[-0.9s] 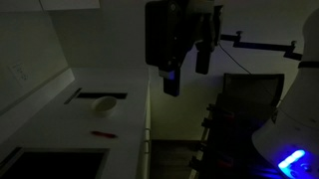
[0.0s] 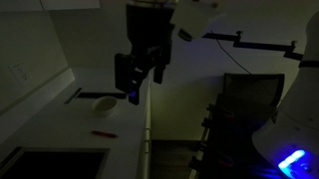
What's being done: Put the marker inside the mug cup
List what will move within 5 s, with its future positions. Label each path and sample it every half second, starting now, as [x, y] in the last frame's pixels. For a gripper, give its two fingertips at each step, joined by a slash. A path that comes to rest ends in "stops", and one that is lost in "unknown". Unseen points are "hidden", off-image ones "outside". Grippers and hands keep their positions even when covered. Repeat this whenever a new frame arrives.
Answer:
red marker: [104, 134] [104, 134] [104, 134] [104, 134] [104, 134] [104, 134] [104, 134] [101, 135] [99, 134] [96, 123] [94, 111]
gripper: [155, 83]/[134, 101] [125, 84]/[112, 100] [118, 90]/[104, 105] [111, 103]/[98, 119] [107, 117]/[96, 132] [102, 124]/[91, 138] [100, 130]/[92, 141] [94, 134]/[92, 136] [87, 131]/[85, 133] [82, 107]/[79, 109] [85, 101]/[82, 102]

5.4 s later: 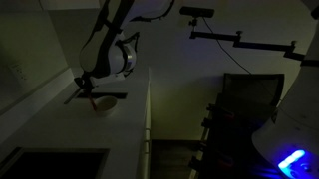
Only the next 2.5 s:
red marker: [92, 102] [97, 102] [101, 101] [106, 101] stops
gripper: [89, 91]/[86, 92] [104, 82]/[101, 82] [102, 86]/[99, 86] [104, 88]/[101, 89] [107, 88]/[98, 90] [110, 87]/[92, 91]

